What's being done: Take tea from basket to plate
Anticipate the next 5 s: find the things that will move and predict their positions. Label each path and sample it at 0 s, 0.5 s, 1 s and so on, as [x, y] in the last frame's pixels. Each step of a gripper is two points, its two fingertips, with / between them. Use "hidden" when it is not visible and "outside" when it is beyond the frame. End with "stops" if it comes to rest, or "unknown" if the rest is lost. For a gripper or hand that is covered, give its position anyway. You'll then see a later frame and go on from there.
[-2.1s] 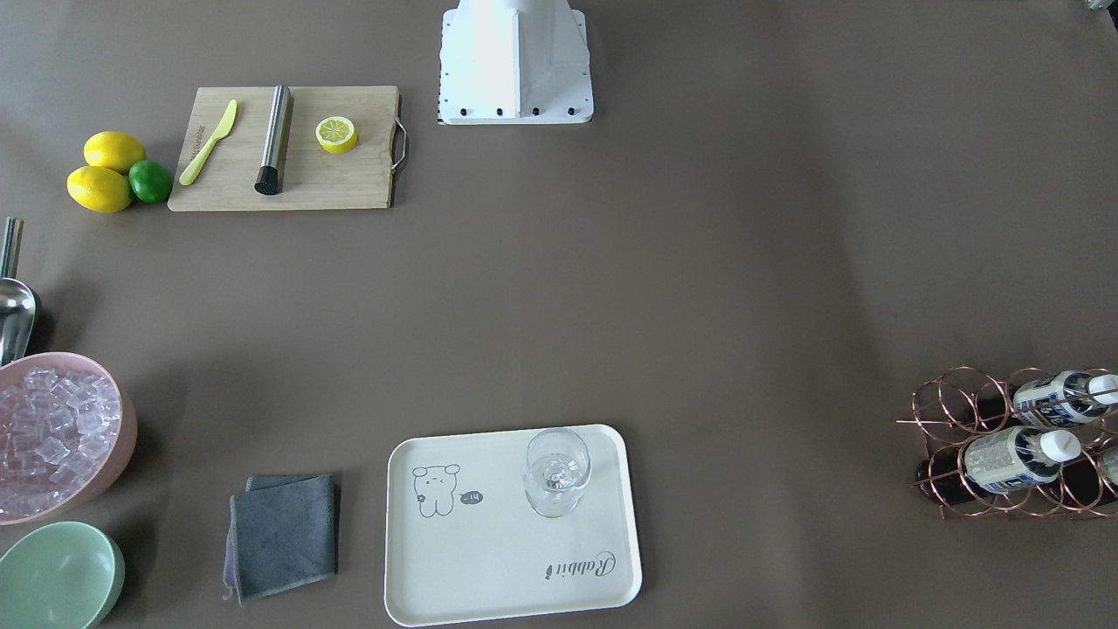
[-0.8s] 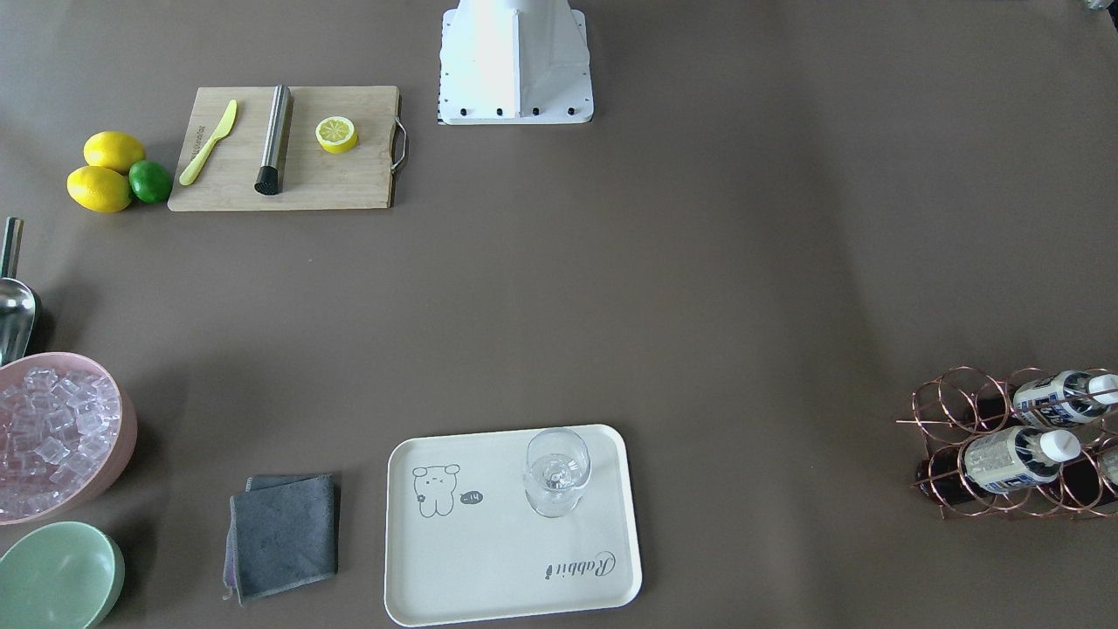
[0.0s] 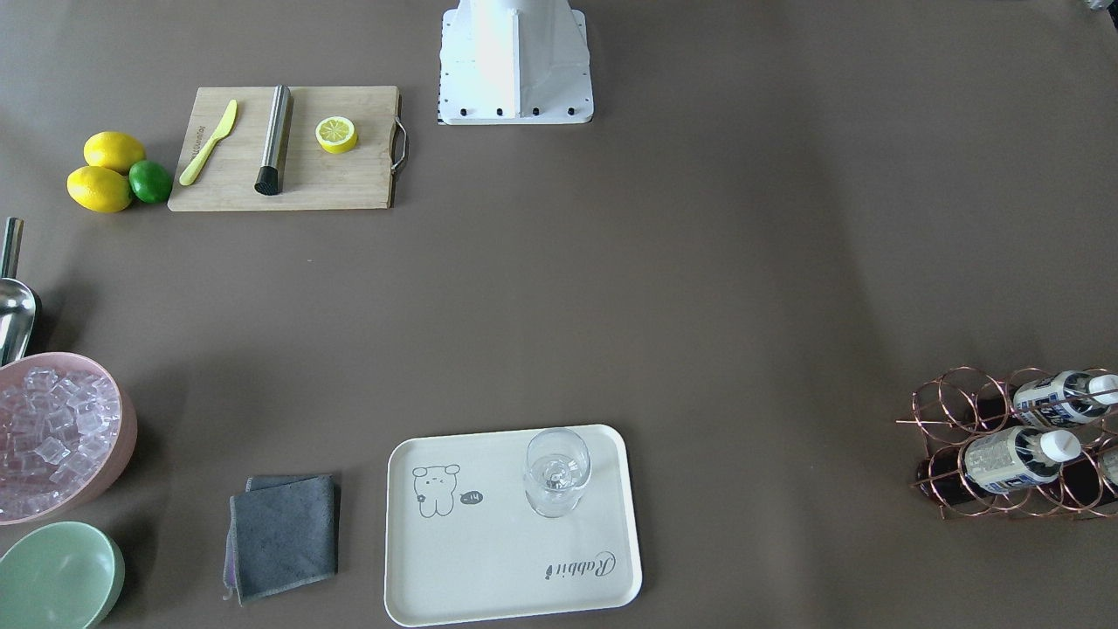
copper wire basket: [1031, 444] [1031, 444] [1031, 444] [1031, 444] [1031, 444] [1031, 444] [1031, 444] [1031, 444] [1031, 436] [1031, 402] [940, 336]
tea bottle with white cap: [996, 465] [996, 465] [996, 465] [996, 465] [996, 465] [996, 465] [996, 465] [996, 465] [997, 458] [1005, 429] [909, 366]
tea bottle with white cap: [1043, 402] [1043, 402] [1043, 402] [1043, 402] [1043, 402] [1043, 402] [1043, 402] [1043, 402] [1043, 394] [1046, 359] [954, 296]
tea bottle with white cap: [1111, 472] [1111, 472] [1111, 472] [1111, 472] [1111, 472] [1111, 472] [1111, 472] [1111, 472] [1111, 464] [1112, 430] [1020, 366]
robot's right gripper: outside [64, 193]/[3, 259] [227, 199]/[187, 277] [369, 174]/[339, 255] [411, 176]/[386, 251] [380, 192]/[355, 264] [367, 185]/[339, 259] [358, 180]/[327, 257] [357, 192]/[330, 265] [350, 199]/[323, 272] [348, 201]/[319, 273]

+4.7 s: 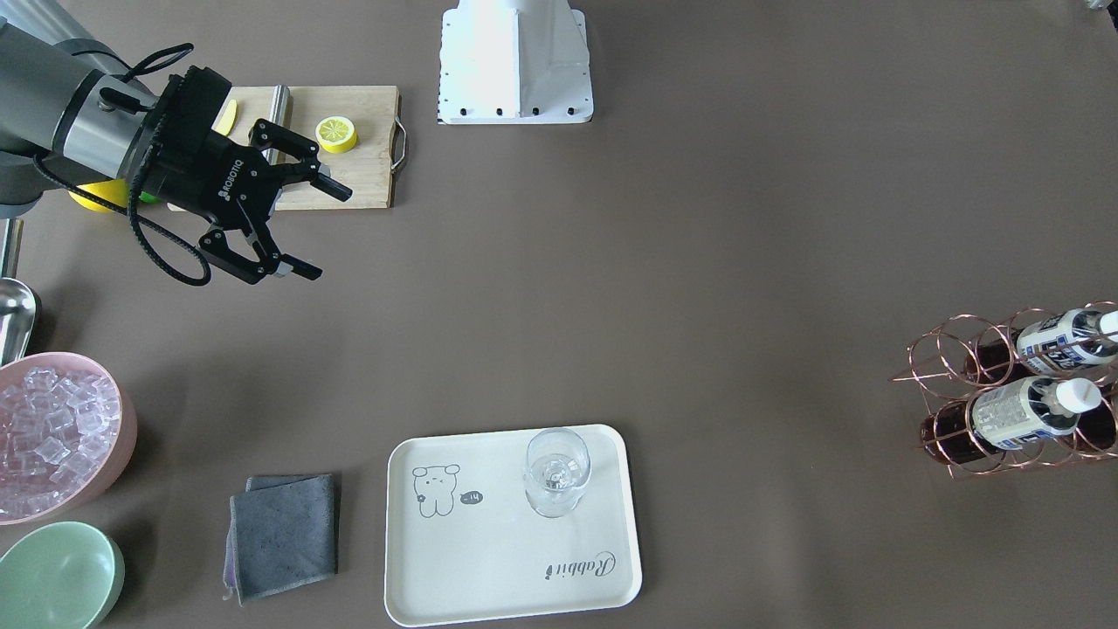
copper wire basket: [1031, 390] [885, 304] [740, 219] [632, 165] [602, 180] [576, 198] [561, 227] [548, 244] [540, 229] [532, 214] [529, 208]
tea bottle with white cap: [1008, 418] [849, 334] [690, 251] [571, 199] [540, 215] [511, 233] [496, 257] [483, 270] [476, 256] [469, 241] [466, 235]
tea bottle with white cap: [1046, 346] [898, 265] [749, 184] [638, 135] [605, 153] [576, 172] [561, 198] [548, 212] [542, 199] [535, 185] [532, 179]
tea bottle with white cap: [1113, 418] [964, 334] [815, 251] [705, 199] [674, 214] [646, 232] [632, 257] [619, 271] [609, 258] [599, 246] [595, 240]
robot's left gripper: outside [1066, 136]/[1079, 154] [792, 90]/[797, 107] [648, 78]/[650, 94] [596, 100]/[598, 117] [577, 120]/[579, 136] [558, 128]/[560, 144] [539, 127]/[540, 142] [538, 120]/[539, 134] stops
robot's right gripper: [350, 201]/[321, 273] [346, 200]/[317, 273] [329, 198]/[300, 269] [306, 194]/[277, 262] [304, 194]/[275, 263] [304, 190]/[274, 260] [302, 191]/[272, 260] [298, 198]/[267, 268] [302, 196]/[272, 266] [336, 194]/[308, 263] [394, 168]/[372, 237]

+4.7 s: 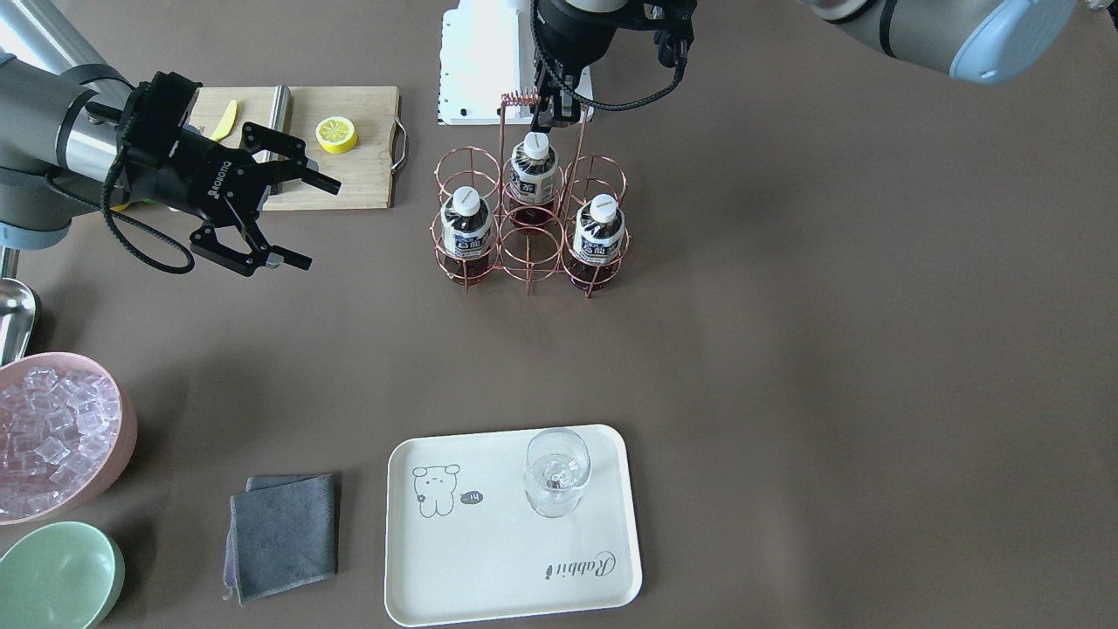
robot's right gripper: [361, 185]/[336, 255] [408, 158]/[388, 226] [437, 136]/[422, 201] [456, 141]/[443, 203] [465, 153]/[453, 214] [472, 156]/[459, 216] [478, 162]/[467, 213] [489, 164]/[479, 209] [483, 171]/[473, 216] [480, 183]/[470, 223] [482, 191]/[475, 217]

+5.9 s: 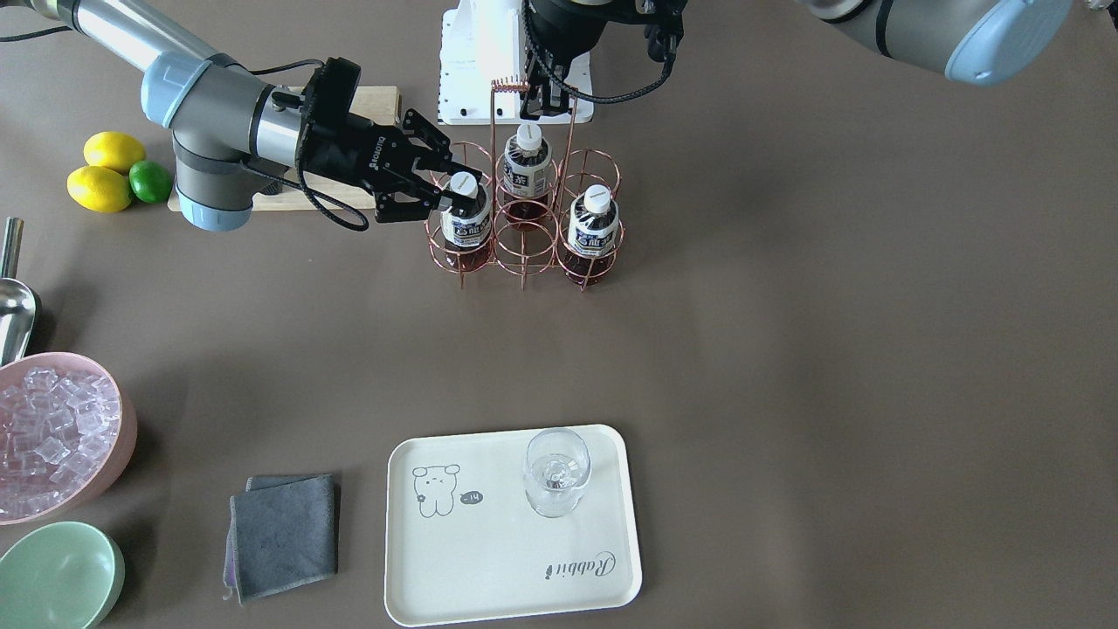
copper wire basket: [524, 201] [522, 199] [519, 197] [521, 197] [600, 231] [679, 264] [806, 313] [937, 363] [1016, 398] [1044, 418] [1069, 439]
tea bottle with white cap: [465, 220] [443, 212] [421, 204] [399, 203] [372, 335] [345, 467] [371, 487] [403, 495] [423, 498] [429, 493] [435, 489]
tea bottle with white cap: [526, 173] [522, 172] [518, 171] [518, 171] [602, 202] [686, 233] [819, 276] [956, 320] [1038, 355] [1063, 381] [1087, 407]
tea bottle with white cap: [590, 234] [587, 233] [585, 232] [586, 233] [674, 270] [762, 308] [893, 353] [1029, 400] [1097, 423] hidden hidden
robot's left gripper: [530, 104]/[531, 119] [530, 104]/[530, 119] [529, 102]/[530, 117] [541, 104]/[542, 119] [629, 139]/[631, 155] [813, 189]/[816, 206] [1018, 248]/[1026, 267] outside outside outside outside
robot's right gripper: [481, 181]/[475, 205] [474, 163]/[467, 188] [449, 123]/[439, 151] [387, 162]/[370, 193] [334, 344]/[305, 376] [359, 461]/[326, 489] [415, 471]/[385, 493] [426, 480]/[397, 500] [433, 473]/[405, 492] [437, 468]/[410, 487] [445, 458]/[399, 490]

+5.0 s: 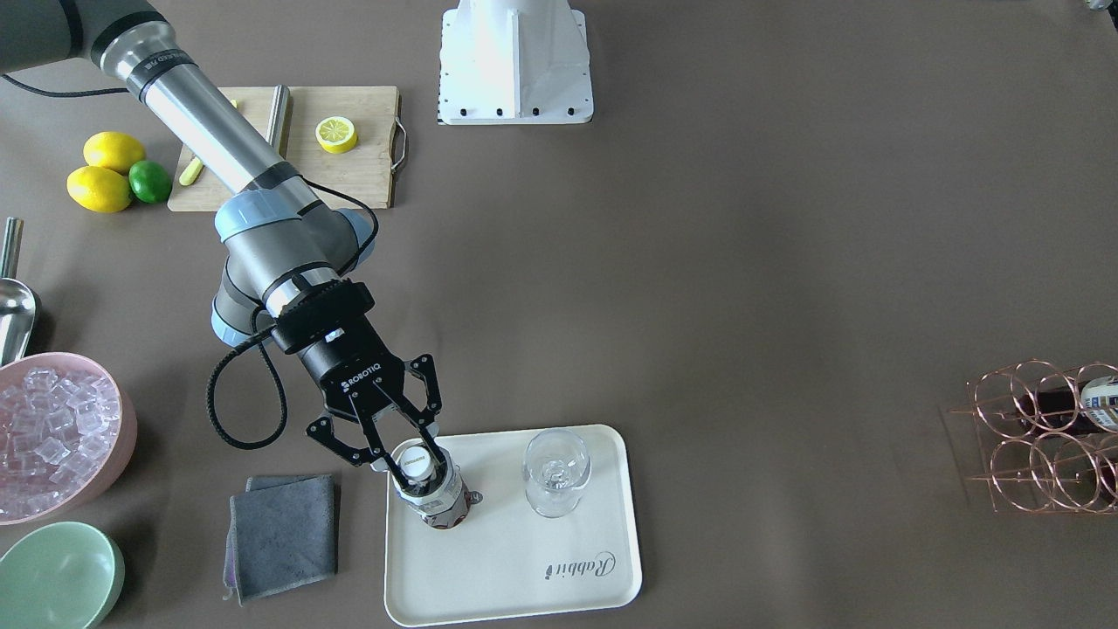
copper wire basket: [1069, 437] [1071, 457] [1073, 475] stops
tea bottle with white cap: [1087, 405] [1090, 423] [1094, 439] stops
robot's left gripper: outside outside outside outside outside outside outside/[1083, 218] [1113, 214]/[1056, 228] outside/[1064, 239] stops
robot's right gripper: [442, 463]/[404, 488] [447, 445]/[368, 499] [422, 441]/[346, 507] [376, 440]/[308, 513] [319, 428]/[258, 496] [230, 415]/[167, 459] [157, 401]/[95, 416] [28, 345]/outside outside outside outside

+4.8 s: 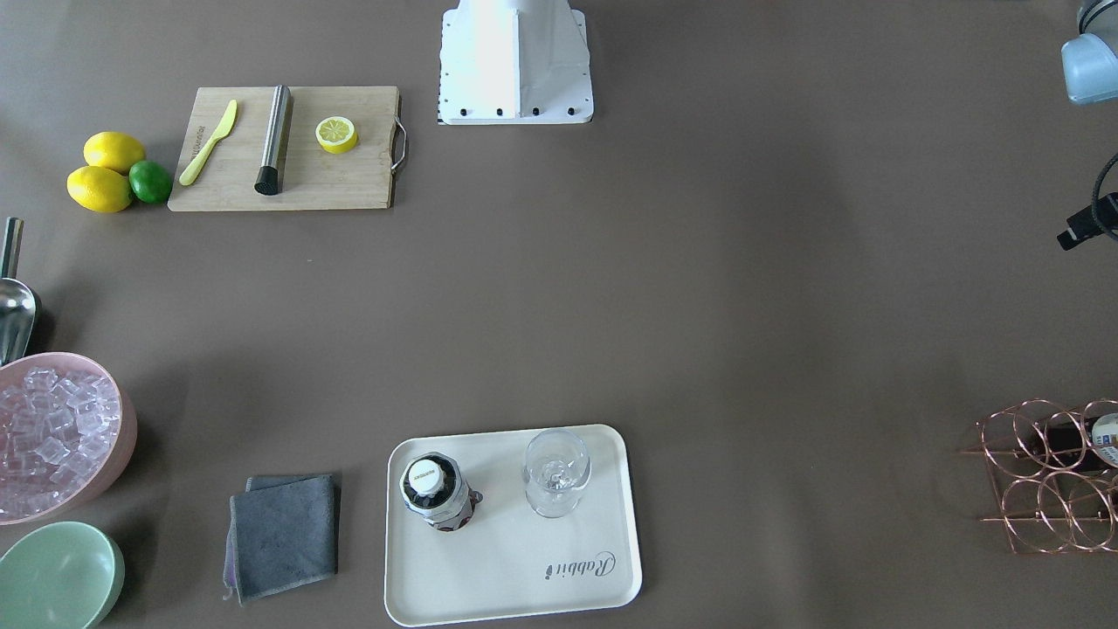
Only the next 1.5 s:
robot's left gripper: outside/[1064, 240] outside/[1078, 225] outside/[1099, 207] outside/[1096, 200]

